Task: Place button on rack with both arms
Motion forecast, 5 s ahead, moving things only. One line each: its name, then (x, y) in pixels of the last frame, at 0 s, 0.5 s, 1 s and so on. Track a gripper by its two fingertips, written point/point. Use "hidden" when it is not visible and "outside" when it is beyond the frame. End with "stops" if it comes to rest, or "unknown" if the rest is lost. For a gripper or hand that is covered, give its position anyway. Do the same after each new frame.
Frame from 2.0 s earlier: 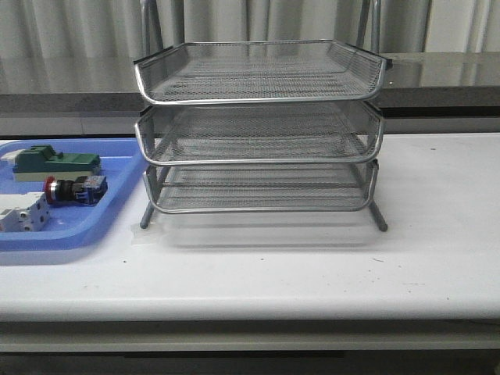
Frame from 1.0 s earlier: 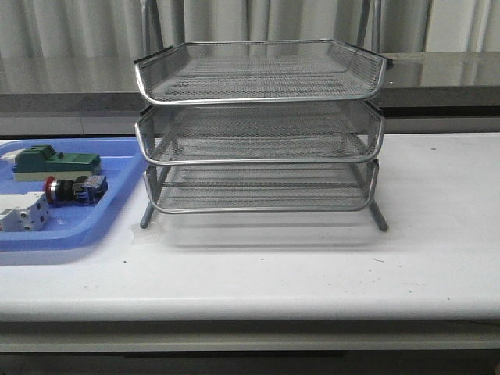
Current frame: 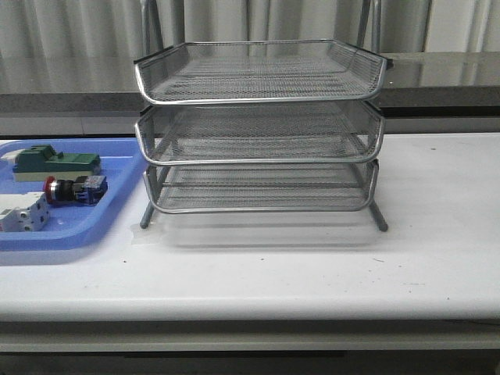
silver mesh tray: (259, 131) (259, 131) (259, 131) (259, 131) (259, 131) (259, 147) (262, 165) (263, 175) stops
robot's right gripper: outside (492, 79)/outside (416, 121)/(439, 152) (365, 132)/(385, 161) (344, 151)/(357, 169) (349, 177)/(356, 187) (389, 233)/(399, 246) (406, 201)/(448, 246) (473, 167)/outside outside outside

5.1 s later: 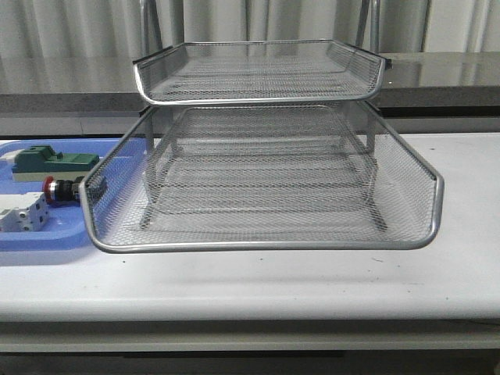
robot's left gripper: outside outside outside outside outside outside outside outside outside/(12, 87) (46, 115)/(61, 130) (73, 156)/(80, 172)

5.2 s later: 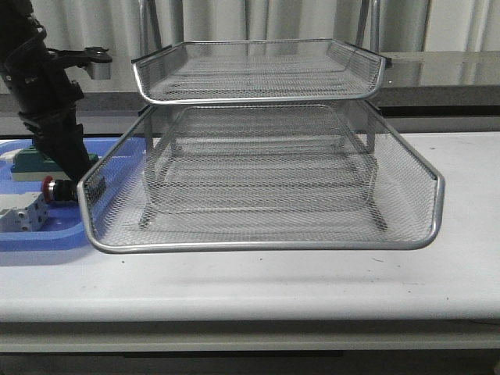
red-capped push button: (76, 190) (75, 190) (74, 191) (56, 128) (38, 66) (106, 55) (214, 131) (239, 157) (242, 165) (244, 172) (244, 172)
robot's left gripper: (77, 160)/(83, 178) (83, 189)/(88, 208) (84, 195)/(87, 206) (83, 137)/(87, 145) (52, 61)/(57, 69) (109, 52)/(112, 60) (250, 134)/(255, 149) (257, 158)/(265, 179) (253, 138)/(265, 159) (124, 6)/(140, 17) outside

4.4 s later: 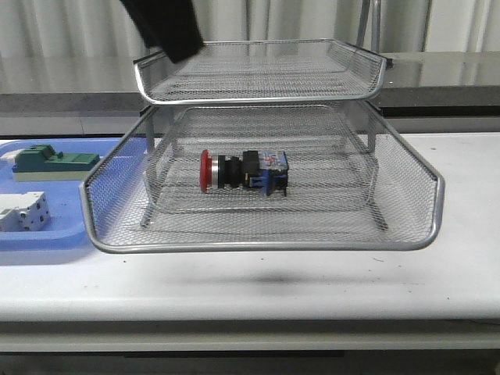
red-capped push button: (244, 172) (244, 172) (244, 172) (244, 172) (244, 172) (244, 172) (244, 172) (244, 172) (244, 172) (244, 172) (246, 154)
silver mesh tray: (262, 177) (262, 177) (262, 177) (262, 177) (262, 177) (262, 177) (262, 177) (262, 177) (262, 177) (262, 177) (261, 160)
robot's left gripper: (166, 33)/(181, 46) outside outside outside outside outside stops
robot's right gripper: outside outside outside outside outside outside outside (481, 109)/(481, 109) (365, 214)/(365, 214) (309, 295)/(309, 295) (306, 282)/(306, 282)

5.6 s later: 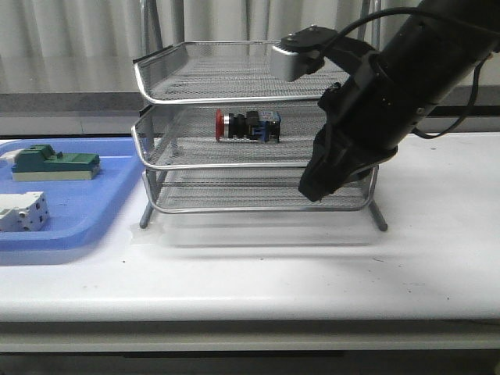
robot's right gripper: (306, 192)/(306, 192) (308, 190)/(308, 190) (420, 64)/(420, 64) outside outside outside outside outside outside stops

